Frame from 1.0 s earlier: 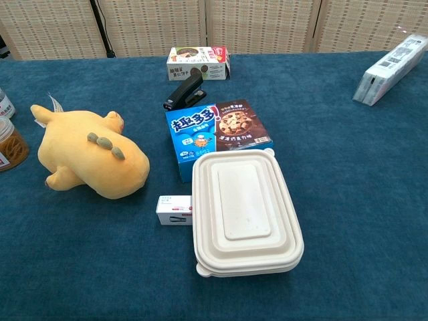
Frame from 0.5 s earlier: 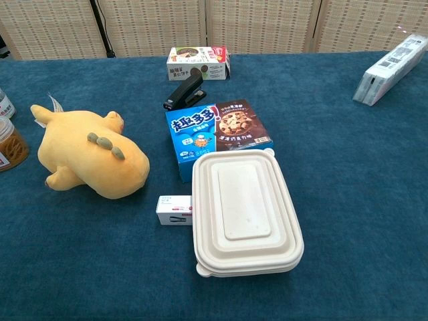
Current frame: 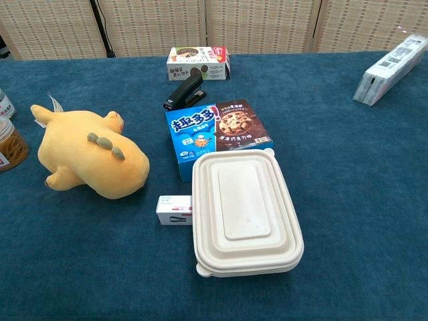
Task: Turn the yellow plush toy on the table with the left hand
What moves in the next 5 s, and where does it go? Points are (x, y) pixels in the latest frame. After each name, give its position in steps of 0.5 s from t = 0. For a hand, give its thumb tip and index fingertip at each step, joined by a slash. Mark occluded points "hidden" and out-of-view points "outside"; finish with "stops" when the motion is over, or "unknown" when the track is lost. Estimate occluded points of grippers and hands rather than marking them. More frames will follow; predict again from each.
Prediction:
yellow plush toy: (92, 152) (92, 152) (92, 152) (94, 152) (89, 149) (79, 144) (88, 148) (92, 150) (93, 150) (83, 145) (78, 139)
left robot hand: outside outside (137, 175)/(158, 106) (145, 172)/(159, 112) (137, 157)/(145, 109) (110, 137)/(119, 99) (91, 125)/(114, 78) (132, 146)/(160, 88) (151, 156)/(165, 107) (120, 132)/(130, 97) (98, 108)/(115, 72)

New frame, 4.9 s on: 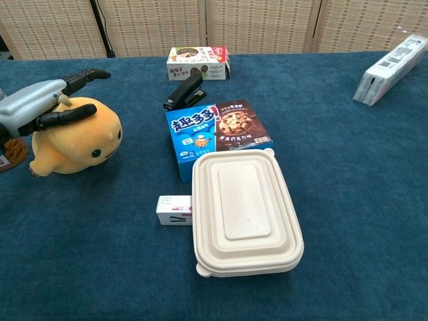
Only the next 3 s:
yellow plush toy: (75, 137) (89, 146) (94, 149) (90, 148) (82, 144) (77, 137) (90, 146)
left robot hand: (96, 108)/(110, 76) (106, 108)/(136, 60) (171, 146)/(185, 103) (146, 136)/(152, 101) (119, 121)/(124, 91) (93, 93)/(106, 63) (60, 66)/(88, 32)

